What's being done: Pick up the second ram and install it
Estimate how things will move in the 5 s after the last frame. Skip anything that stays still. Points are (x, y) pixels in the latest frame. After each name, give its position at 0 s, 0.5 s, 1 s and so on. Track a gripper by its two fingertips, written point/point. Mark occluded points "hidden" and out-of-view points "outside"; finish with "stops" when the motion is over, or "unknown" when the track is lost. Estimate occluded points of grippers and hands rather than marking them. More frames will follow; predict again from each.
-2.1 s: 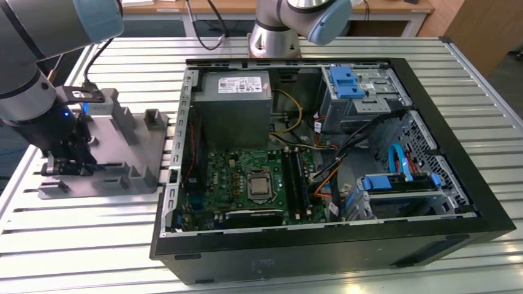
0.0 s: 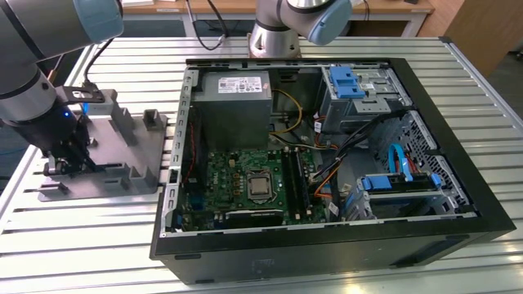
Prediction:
RAM stick: (88, 169) (87, 167) (86, 164) (84, 162) (82, 159) (81, 157) (80, 156) (78, 154) (77, 152) stops
gripper: (91, 169)/(90, 171) (89, 167)/(88, 168) (86, 163)/(86, 165) (85, 161)/(85, 163) (84, 159)/(83, 161) (82, 157)/(82, 159) (81, 156)/(81, 157) (80, 154)/(80, 156) (79, 153)/(79, 155) stops

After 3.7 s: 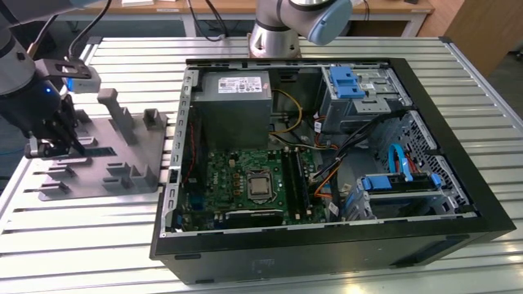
RAM stick: (78, 153) (77, 152) (76, 150) (75, 149) (74, 148) (73, 147) (72, 145) (70, 144) (69, 142) stops
gripper: (80, 154)/(79, 156) (79, 153)/(79, 154) (78, 152)/(78, 153) (77, 150)/(77, 152) (76, 149)/(76, 151) (75, 147)/(75, 149) (74, 146)/(74, 148) (73, 145)/(72, 146) (72, 143)/(71, 145) stops

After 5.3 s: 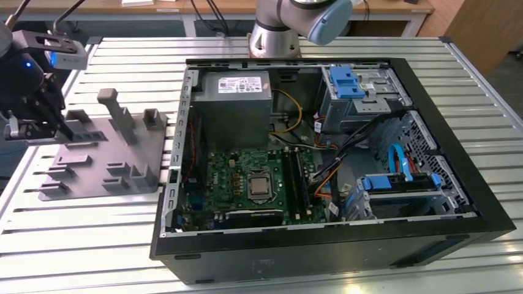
RAM stick: (66, 138) (65, 136) (63, 134) (61, 131) (59, 129) (57, 128) (56, 126) (54, 124) (52, 123) (51, 121) (49, 119)
gripper: (69, 139)/(68, 141) (67, 137)/(66, 138) (65, 135)/(65, 136) (63, 132)/(63, 134) (62, 130)/(61, 132) (60, 128)/(60, 130) (59, 127)/(58, 129) (58, 125)/(57, 127) (56, 123)/(55, 125) (55, 121)/(54, 123) (53, 119)/(52, 121)

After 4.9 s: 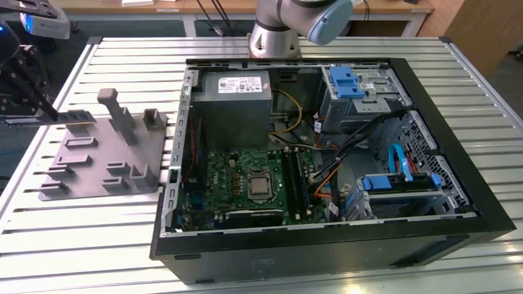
RAM stick: (49, 119) (47, 117) (45, 114) (43, 112) (40, 109) (39, 107) (37, 105) (35, 102) (33, 99) (31, 97) (29, 94)
gripper: (53, 120)/(52, 121) (51, 117)/(51, 119) (49, 115)/(49, 117) (48, 112)/(47, 114) (46, 110)/(45, 112) (44, 107)/(43, 109) (42, 105)/(41, 107) (40, 103)/(39, 105) (38, 100)/(37, 102) (36, 98)/(35, 100) (34, 95)/(34, 97)

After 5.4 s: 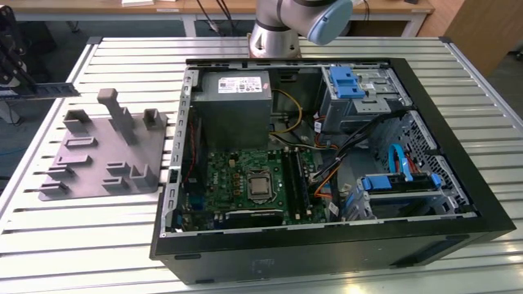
RAM stick: (27, 92) (25, 89) (22, 86) (19, 82) (15, 78) (11, 74) (8, 77) (7, 78) (16, 78) (25, 78) (36, 77)
gripper: (33, 93)/(32, 95) (31, 90)/(30, 92) (28, 87)/(27, 89) (26, 83)/(25, 85) (21, 78)/(20, 80) (18, 75)/(17, 77) (15, 80)/(14, 82) (15, 80)/(14, 82) (21, 80)/(20, 82) (36, 79)/(35, 81) (47, 79)/(46, 81)

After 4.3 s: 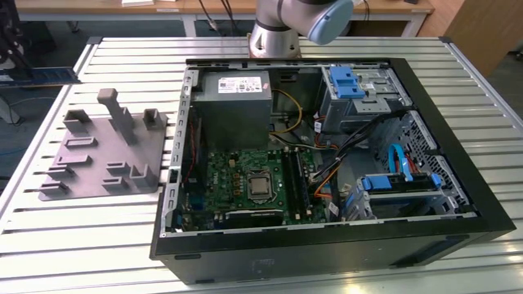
RAM stick: (20, 78) (31, 77) (42, 77) (54, 77) (65, 77) (75, 76) (86, 76) (96, 76) (107, 76) (118, 75) (127, 75)
gripper: (30, 79)/(29, 81) (43, 79)/(42, 81) (52, 79)/(51, 81) (62, 79)/(62, 81) (74, 78)/(73, 80) (84, 78)/(84, 80) (94, 78)/(94, 80) (104, 78)/(103, 80) (116, 78)/(116, 79) (126, 77)/(125, 79) (135, 77)/(134, 79)

